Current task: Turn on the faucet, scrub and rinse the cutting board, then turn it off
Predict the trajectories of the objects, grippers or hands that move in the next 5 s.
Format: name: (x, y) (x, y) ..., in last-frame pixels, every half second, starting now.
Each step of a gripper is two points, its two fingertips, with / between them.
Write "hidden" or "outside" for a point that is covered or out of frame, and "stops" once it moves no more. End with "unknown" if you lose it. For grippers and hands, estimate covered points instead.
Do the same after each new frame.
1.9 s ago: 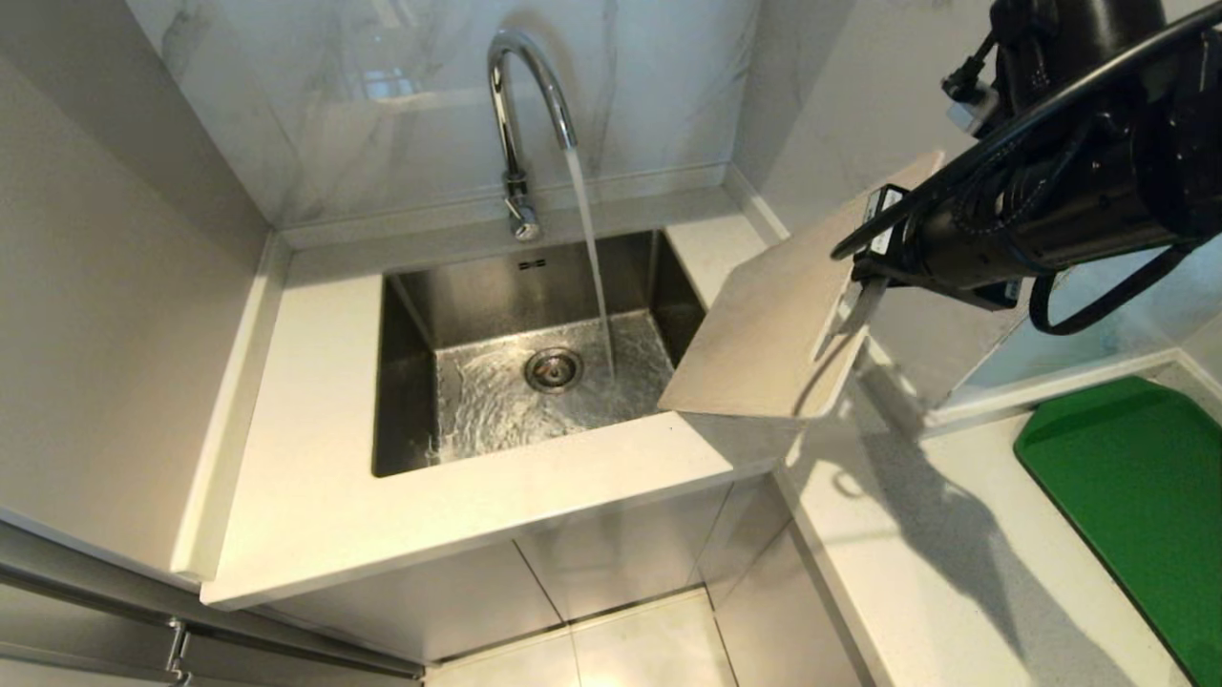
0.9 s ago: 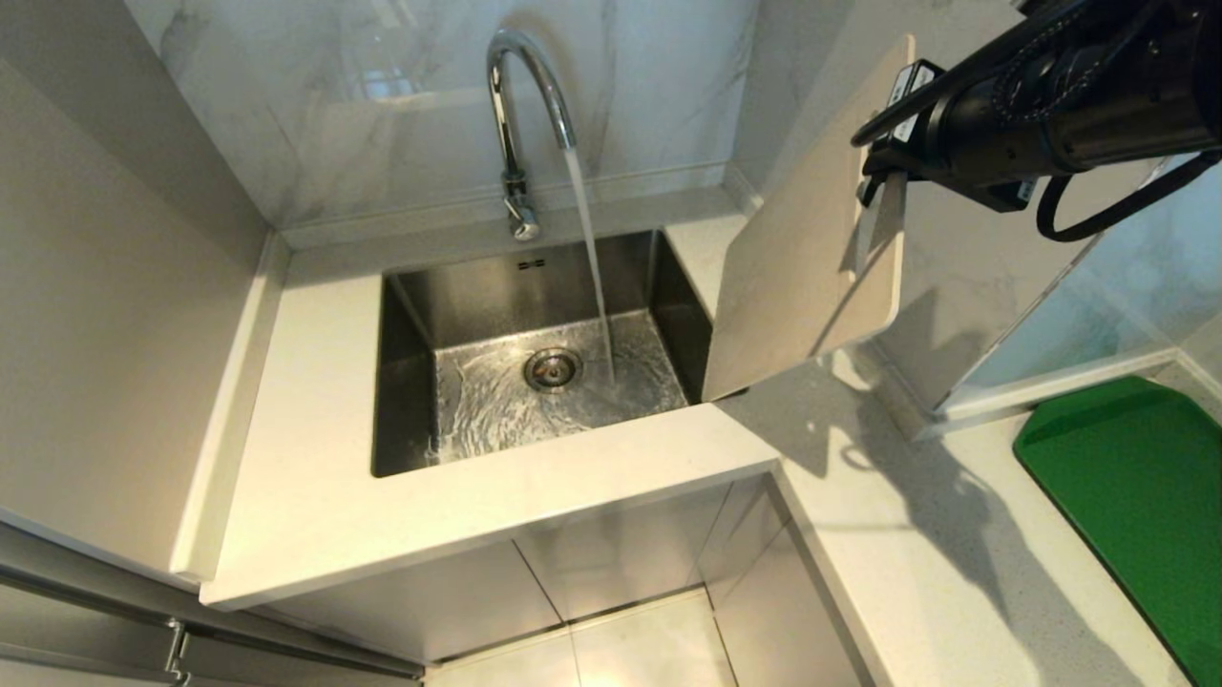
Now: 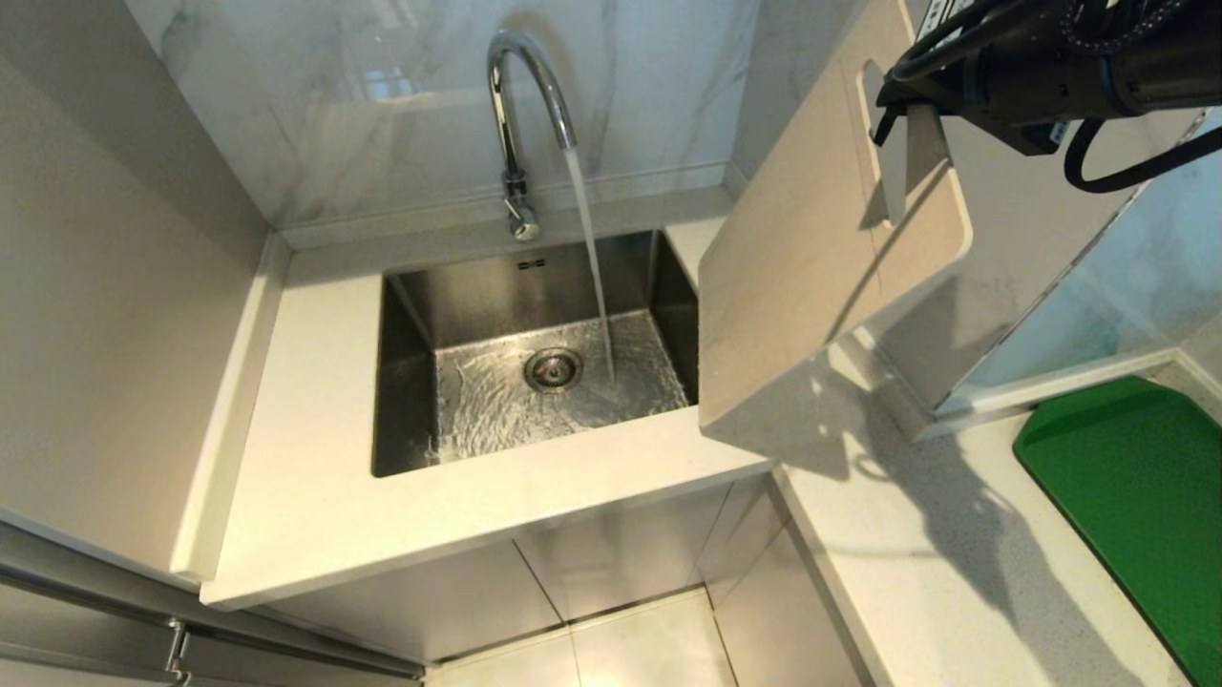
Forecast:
beige cutting board: (819, 233) (818, 236) (825, 233) (815, 241) (806, 249) (784, 261) (712, 288) (646, 334) (600, 357) (662, 339) (725, 321)
right gripper: (878, 95)/(884, 115) (877, 101)/(883, 120) (886, 95)/(894, 115) (877, 103)/(885, 121) (868, 110)/(876, 128) (845, 125)/(852, 142) (766, 168)/(771, 183) (714, 208)/(720, 221) (661, 240)/(666, 252) (721, 213)/(728, 227) (781, 186)/(789, 201)

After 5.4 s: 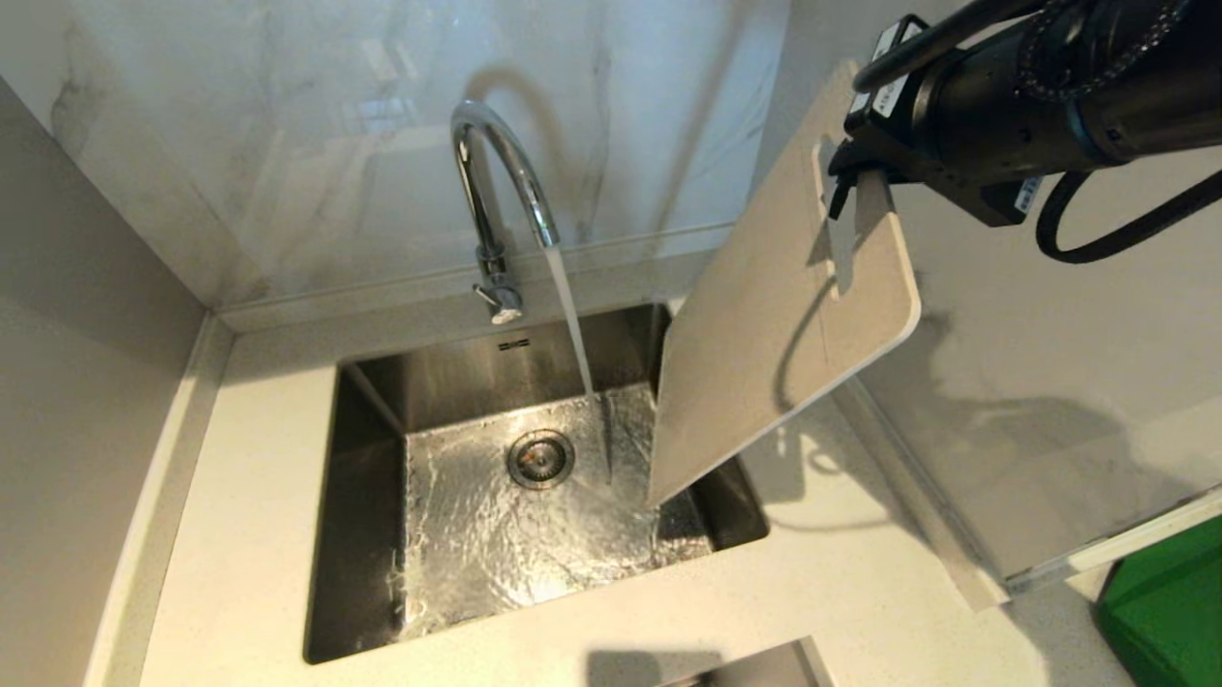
beige cutting board: (775, 307) (806, 309) (821, 312) (825, 314) (827, 321) (830, 316) (839, 311) (848, 306) (851, 296) (849, 281) (855, 275)
yellow and green sponge: hidden hidden hidden hidden (202, 299) (530, 267) (611, 324) (692, 380) (696, 443) (634, 512) (602, 477)
left gripper: outside outside outside outside (245, 352)/(239, 367) (552, 312)/(544, 327) (629, 366)/(622, 380) (707, 420)/(699, 433) (708, 481)/(700, 493) (643, 549)/(636, 559) (612, 520)/(603, 531)
right gripper: (829, 164)/(838, 181) (862, 161)/(873, 179) (880, 163)/(892, 181) (887, 165)/(899, 182) (891, 173)/(903, 190) (890, 162)/(902, 179) (891, 150)/(903, 168) (891, 139)/(904, 158) (895, 124)/(908, 144) (901, 107)/(914, 128) (909, 96)/(922, 117)

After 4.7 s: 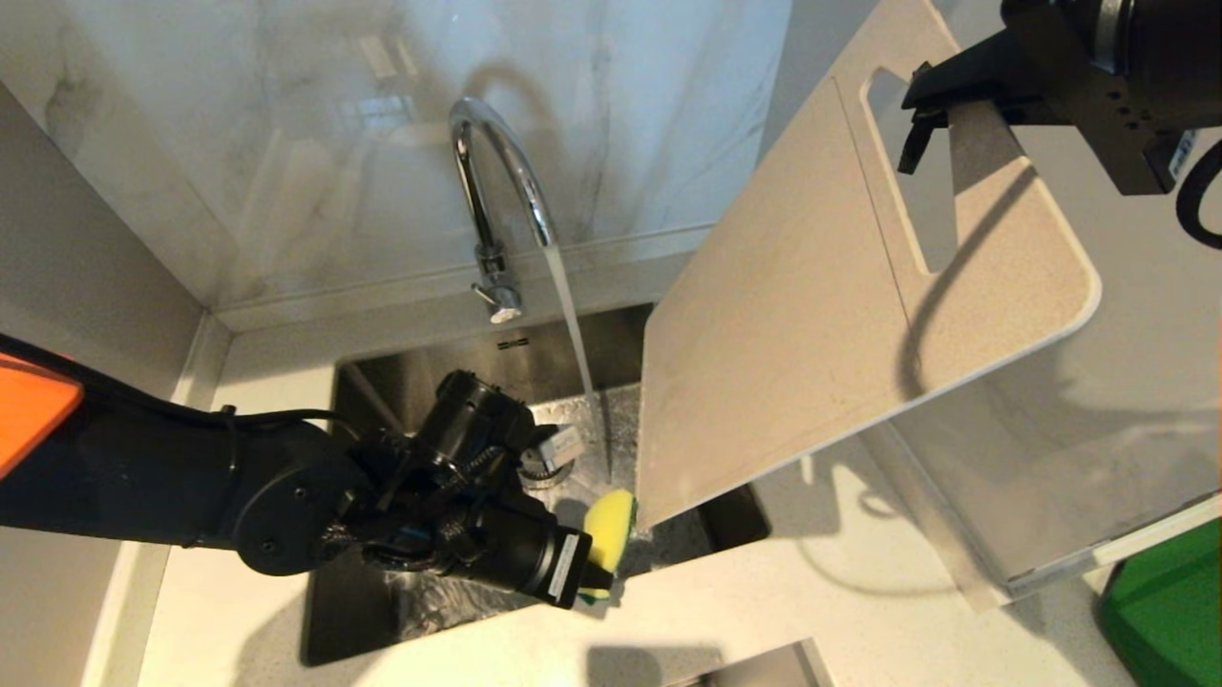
beige cutting board: (848, 275) (861, 275) (859, 281) (860, 291) (861, 301) (860, 312) (844, 324) (828, 335) (823, 336) (821, 336) (810, 352)
yellow and green sponge: (605, 544) (605, 420) (693, 315) (664, 358) (636, 402) (601, 438) (485, 370) (369, 302) (223, 280) (37, 272) hidden
left gripper: (613, 580)/(605, 590) (617, 468)/(608, 479) (708, 357)/(701, 370) (678, 395)/(671, 407) (647, 432)/(641, 443) (611, 464)/(606, 473) (504, 406)/(498, 417) (396, 347)/(390, 360) (254, 329)/(250, 344) (55, 320)/(53, 337) outside
right gripper: (903, 99)/(916, 120) (912, 93)/(925, 115) (903, 92)/(916, 115) (902, 99)/(916, 122) (901, 107)/(915, 130) (898, 116)/(913, 139) (881, 139)/(897, 160) (865, 161)/(880, 181) (861, 164)/(876, 183) (858, 164)/(873, 183) (848, 177)/(863, 196)

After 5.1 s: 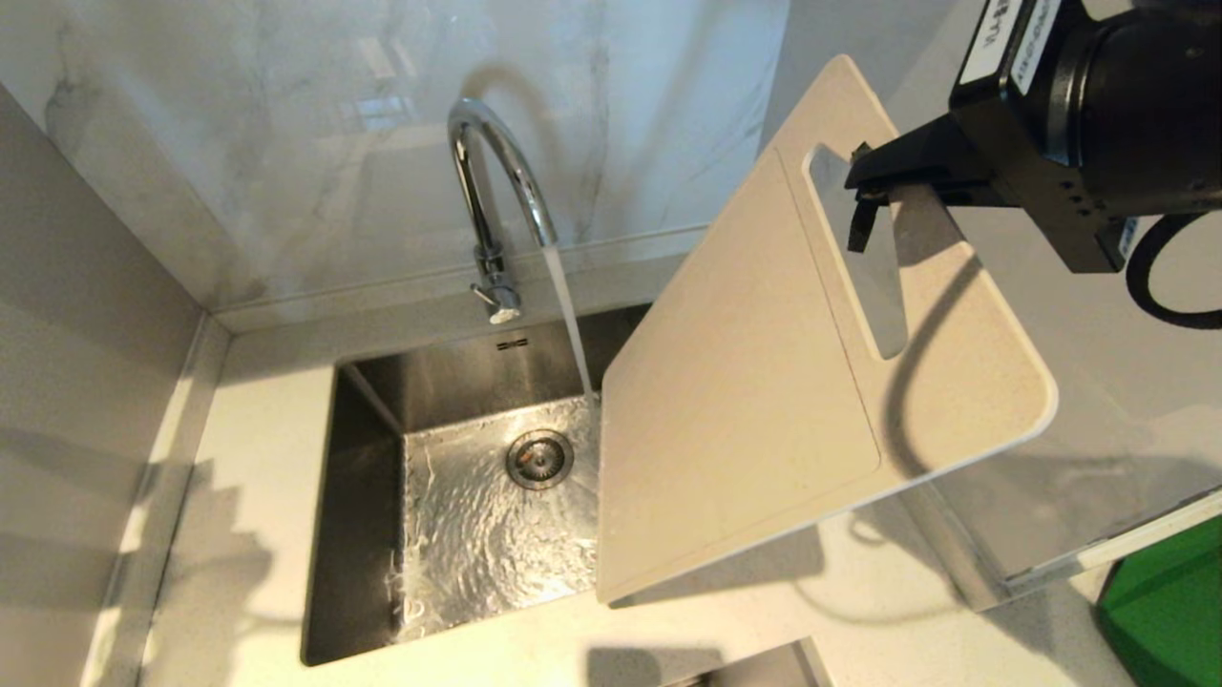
beige cutting board: (808, 355) (826, 370) (842, 389) (856, 401) (869, 410) (879, 405) (879, 410) (872, 410) (862, 394) (867, 397) (874, 430)
right gripper: (846, 179)/(861, 198) (860, 194)/(875, 213) (873, 214)/(888, 233) (887, 228)/(902, 247) (899, 240)/(916, 260) (912, 232)/(929, 253) (913, 236)/(930, 257) (908, 237)/(925, 258) (901, 229)/(918, 250) (910, 229)/(926, 250) (906, 268)/(923, 287)

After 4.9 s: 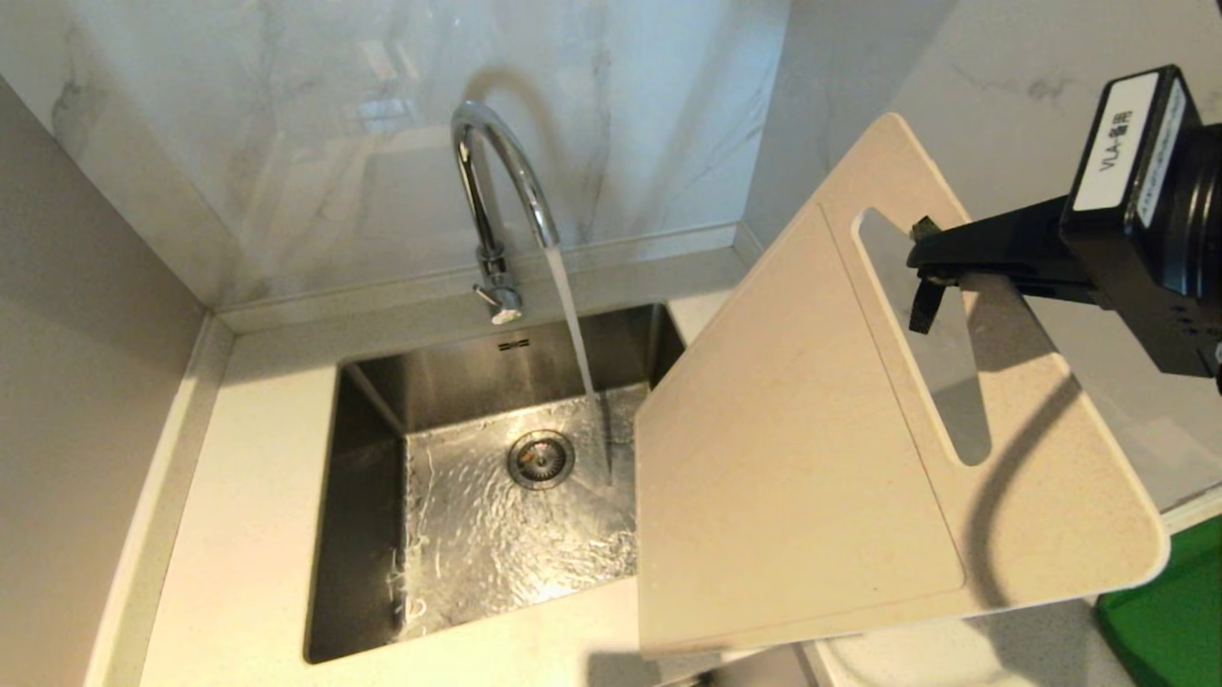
beige cutting board: (874, 422) (869, 484) (869, 529) (875, 566) (880, 616) (853, 628) (826, 640) (791, 647) (729, 639) (726, 622) (729, 612)
right gripper: (907, 260)/(924, 279) (900, 324)/(917, 341) (922, 378)/(939, 397) (996, 447)/(1013, 467) (1077, 576)/(1094, 597) (1064, 616)/(1078, 629) (1051, 655)/(1063, 661) (1022, 685)/(1030, 685) (928, 685)/(932, 685) (896, 685)/(900, 685) (893, 667)/(892, 685)

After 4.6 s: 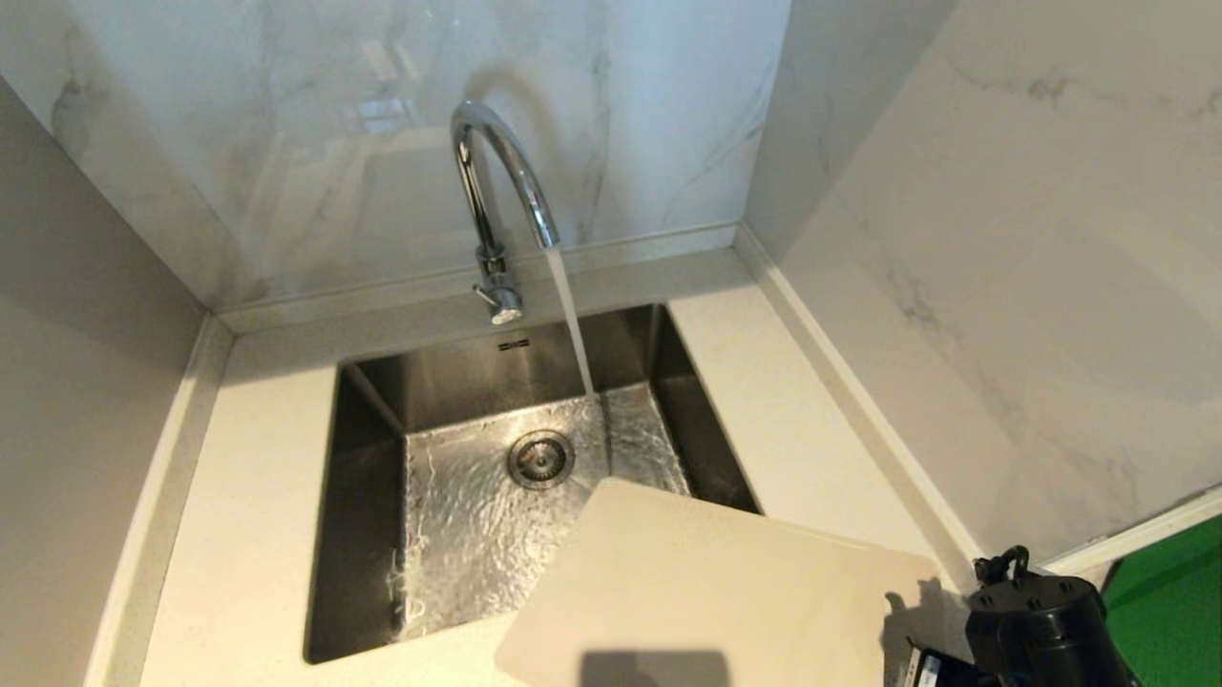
beige cutting board: (726, 618) (729, 610) (733, 601) stops
right gripper: (890, 685)/(894, 685) (894, 662)/(892, 684) (899, 640)/(890, 682) (906, 618)/(890, 680) (941, 615)/(919, 683) (987, 610)/(962, 681) (1165, 572)/(1165, 603) outside outside outside outside

